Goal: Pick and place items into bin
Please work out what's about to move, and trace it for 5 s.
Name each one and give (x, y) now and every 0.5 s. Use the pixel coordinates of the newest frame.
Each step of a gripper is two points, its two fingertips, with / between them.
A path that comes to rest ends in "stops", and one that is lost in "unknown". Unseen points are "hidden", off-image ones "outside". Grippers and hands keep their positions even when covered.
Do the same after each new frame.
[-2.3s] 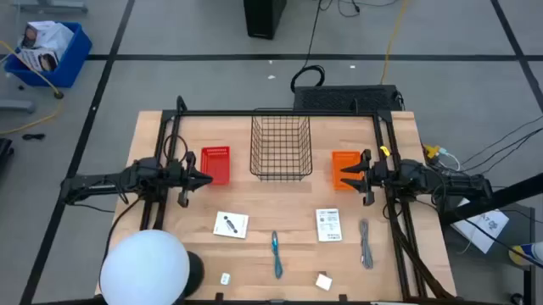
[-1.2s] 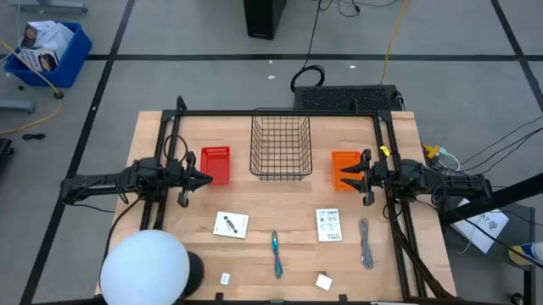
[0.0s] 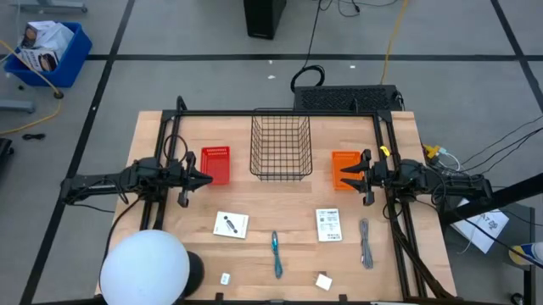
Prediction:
robot's left gripper: (214, 179)/(214, 181) (214, 179)/(214, 181) (214, 179)/(214, 181) (213, 169)/(213, 171) (210, 166)/(209, 167) (207, 163)/(206, 165) stops
robot's right gripper: (339, 180)/(339, 173) (339, 180)/(339, 173) (342, 176)/(340, 171) (340, 185)/(338, 179) (325, 196)/(324, 189) (316, 208)/(318, 202) (333, 219)/(337, 215) (356, 227)/(367, 223) (358, 233)/(369, 229) (361, 233)/(372, 229) (364, 233)/(367, 232)

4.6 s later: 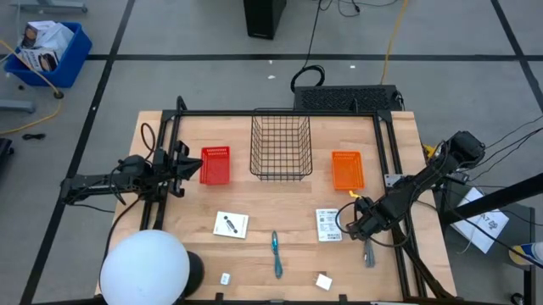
grey bundled cable: (367, 243) (370, 242) (354, 238) (339, 234) (322, 225) (301, 199) (283, 189) (274, 182) (267, 176) stops
robot's left gripper: (204, 161)/(204, 163) (204, 161)/(203, 163) (205, 161)/(204, 164) (209, 162)/(207, 171) (214, 167)/(212, 175) (222, 169)/(219, 178) (234, 172)/(232, 181) (250, 181)/(248, 191) (265, 180)/(263, 190) (272, 175)/(272, 185) (272, 180)/(272, 183)
robot's right gripper: (362, 233)/(372, 229) (364, 233)/(365, 232) (353, 230)/(354, 230) (336, 229)/(336, 229) (316, 218)/(316, 217) (300, 192)/(300, 191) (276, 185)/(276, 185) (264, 170)/(264, 170) stops

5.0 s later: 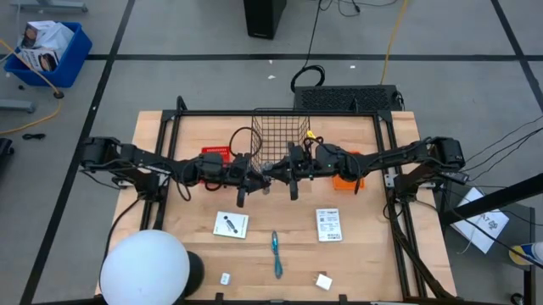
grey bundled cable: (267, 176) (266, 180) (252, 169) (232, 152) (219, 147) (215, 150) (219, 157) (221, 162) stops
robot's left gripper: (272, 180)/(272, 183) (269, 182)/(269, 183) (256, 170)/(256, 171) (234, 157)/(235, 158) (218, 152)/(220, 153) (216, 157)/(219, 158) (217, 160)/(221, 162) (222, 163)/(230, 167) (240, 170)/(244, 176) (243, 178)/(246, 186) (244, 181)/(246, 190)
robot's right gripper: (263, 171)/(263, 171) (264, 186)/(264, 177) (274, 190)/(273, 176) (285, 193)/(284, 179) (288, 202)/(285, 187) (291, 201)/(287, 185) (291, 200)/(287, 185) (292, 206)/(288, 192) (298, 227)/(291, 213) (284, 226)/(284, 213) (276, 237)/(280, 225)

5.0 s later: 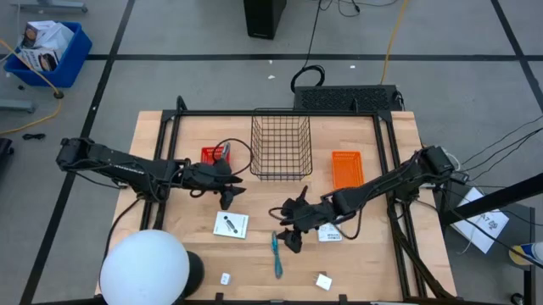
teal bundled cable: (277, 255) (277, 255) (277, 255) (279, 254) (287, 248) (287, 238) (278, 228) (270, 219) (261, 213) (256, 209) (256, 209)
robot's left gripper: (244, 181)/(246, 190) (243, 186)/(245, 196) (243, 186)/(245, 196) (243, 188)/(245, 199) (243, 189)/(245, 199) (243, 189)/(245, 199) (247, 188)/(249, 199) (250, 204)/(248, 217) (256, 203)/(254, 216) (260, 207)/(257, 220) (259, 210)/(258, 217)
robot's right gripper: (276, 237)/(280, 225) (274, 242)/(280, 232) (270, 243)/(277, 233) (269, 245)/(274, 236) (275, 238)/(275, 237) (270, 228)/(270, 228) (263, 211)/(263, 210) (255, 209)/(255, 209) (248, 205)/(248, 205) (246, 200)/(246, 200) (244, 200)/(245, 199)

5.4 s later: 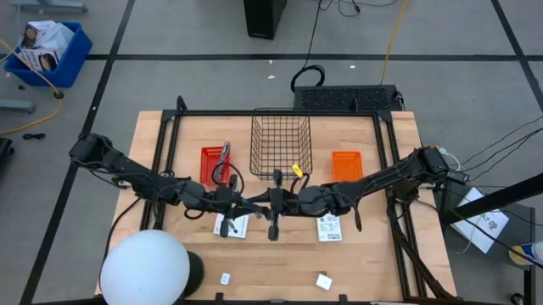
teal bundled cable: (255, 208) (241, 189) (225, 168) (217, 157) (214, 154) (217, 157) (221, 161) stops
robot's left gripper: (259, 206)/(259, 209) (248, 191)/(248, 193) (228, 168)/(229, 169) (215, 159)/(216, 159) (214, 157)/(216, 157) (217, 161)/(221, 162) (221, 165)/(228, 169) (226, 168)/(231, 174) (238, 183)/(239, 192) (254, 211)/(254, 221) (271, 217)/(271, 227)
robot's right gripper: (245, 204)/(246, 201) (254, 211)/(259, 196) (267, 209)/(274, 194) (281, 195)/(290, 182) (282, 195)/(291, 182) (282, 195)/(291, 182) (283, 195)/(292, 182) (288, 212)/(293, 199) (311, 216)/(317, 204) (333, 222)/(342, 213) (351, 222)/(361, 215)

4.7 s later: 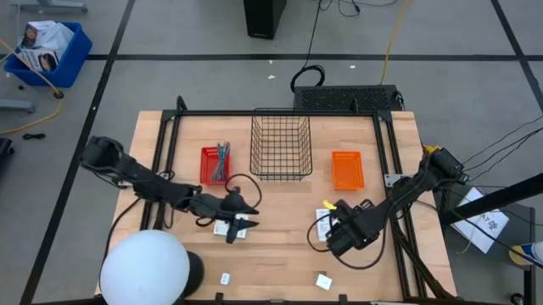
white box with printed text: (328, 225) (328, 225) (328, 225) (318, 225) (312, 224) (311, 224) (311, 224) (310, 224) (307, 222) (306, 224) (305, 227)
robot's left gripper: (261, 214)/(260, 225) (277, 219)/(277, 228) (289, 219)/(289, 220) (288, 223)/(288, 223) (288, 220)/(288, 221) (289, 212)/(289, 212) (298, 223)/(298, 223) stops
robot's right gripper: (343, 223)/(352, 215) (350, 223)/(359, 217) (343, 224)/(352, 218) (327, 225)/(332, 221) (317, 224)/(320, 220) (325, 228)/(325, 228) (328, 228)/(328, 228) (319, 225)/(319, 225) (315, 220)/(315, 220) (311, 220)/(311, 220) (301, 230)/(301, 230)

